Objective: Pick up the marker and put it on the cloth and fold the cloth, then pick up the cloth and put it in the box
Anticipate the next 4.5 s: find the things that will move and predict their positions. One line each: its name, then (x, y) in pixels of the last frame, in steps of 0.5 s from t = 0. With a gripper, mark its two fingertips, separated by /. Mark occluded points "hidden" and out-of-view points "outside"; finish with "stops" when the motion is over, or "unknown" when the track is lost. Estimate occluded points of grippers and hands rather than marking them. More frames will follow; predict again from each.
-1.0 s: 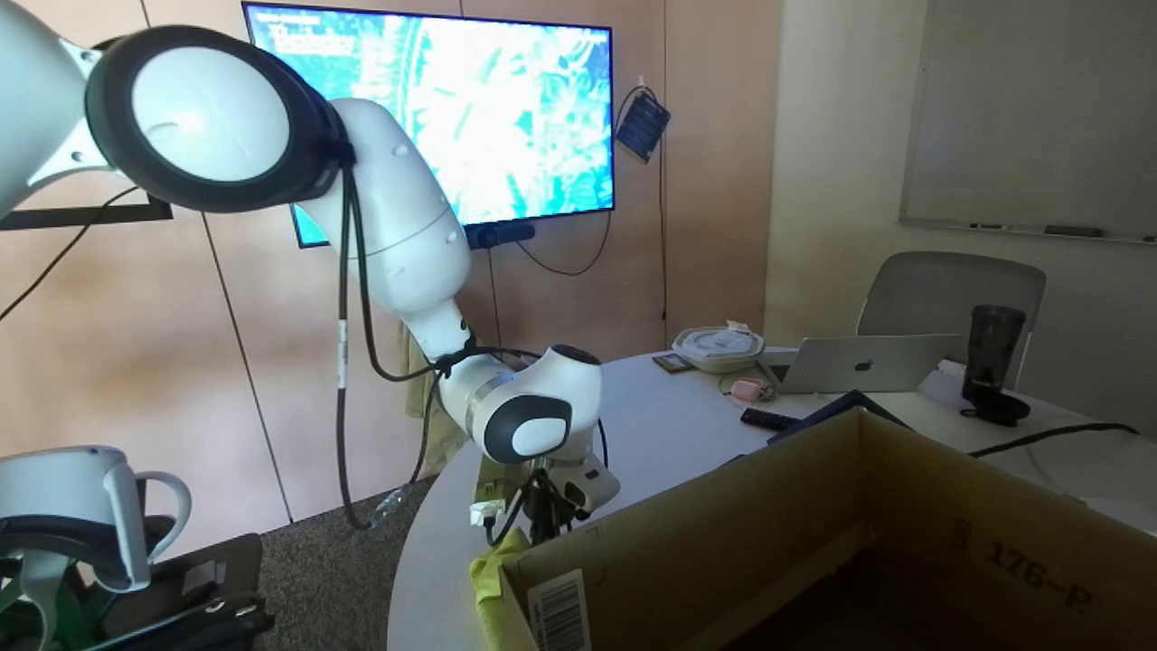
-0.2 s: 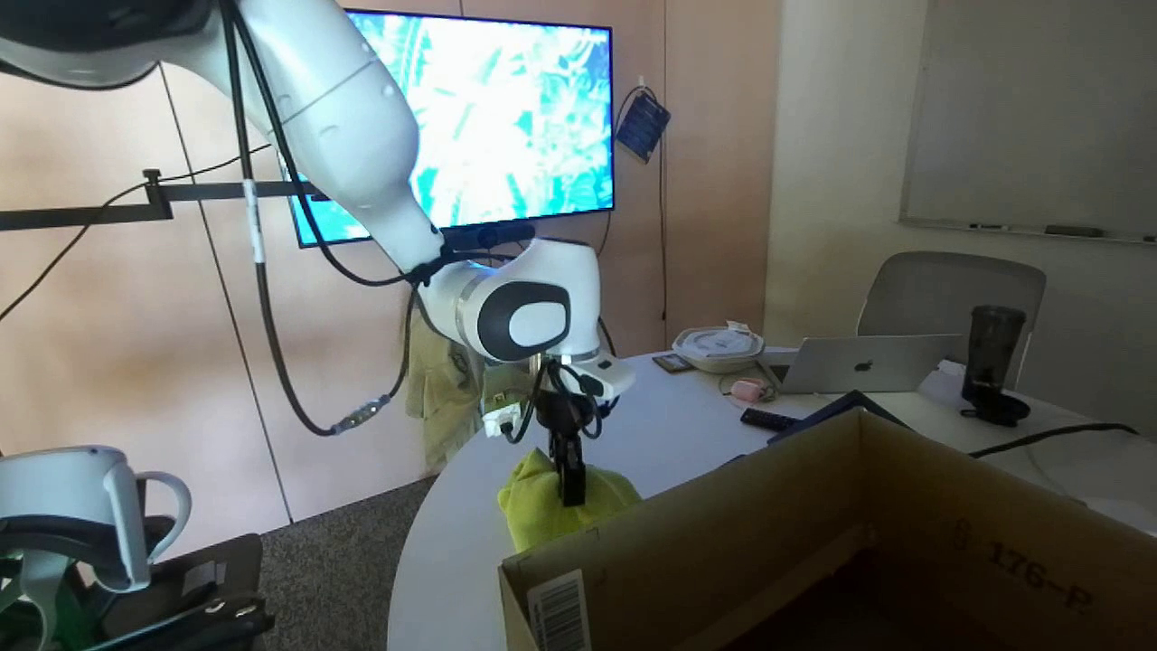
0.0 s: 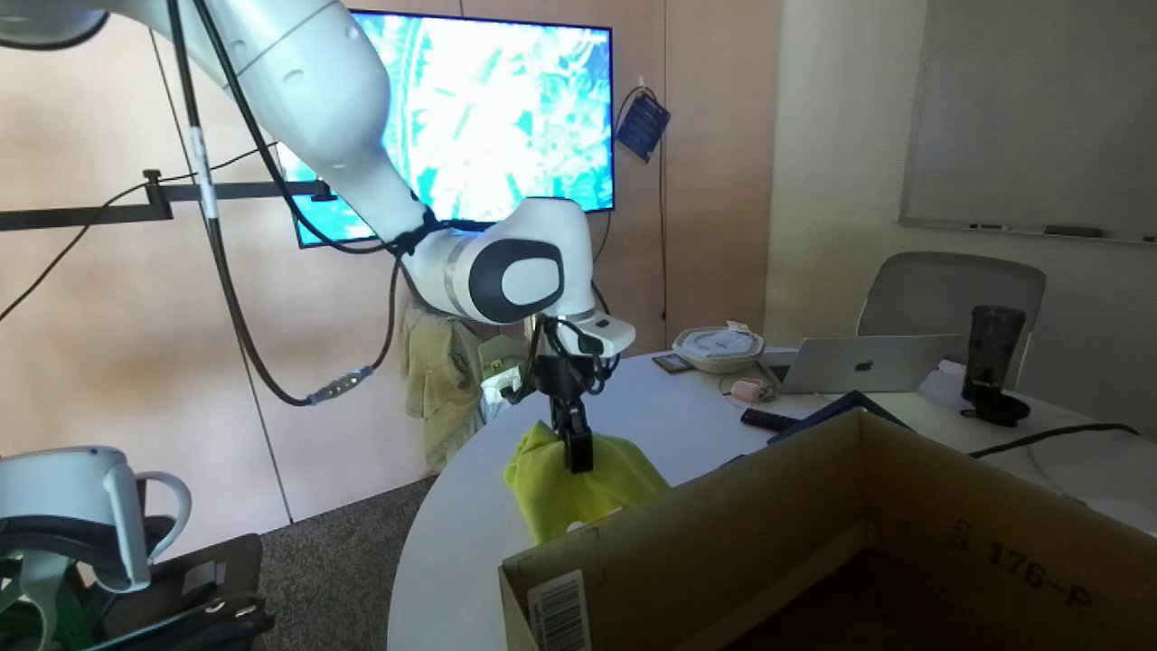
yellow cloth: (586, 492) (622, 406) (691, 383) (801, 440) hidden hidden hidden hidden hidden hidden
gripper: (574, 475)/(573, 473) (604, 391)/(603, 390) (652, 359)/(652, 357) (741, 388)/(742, 385) (798, 443)/(800, 439) (821, 491)/(840, 467) (800, 489)/(846, 437) (667, 398)/(693, 362) (493, 295)/(513, 281) (338, 192)/(363, 197)

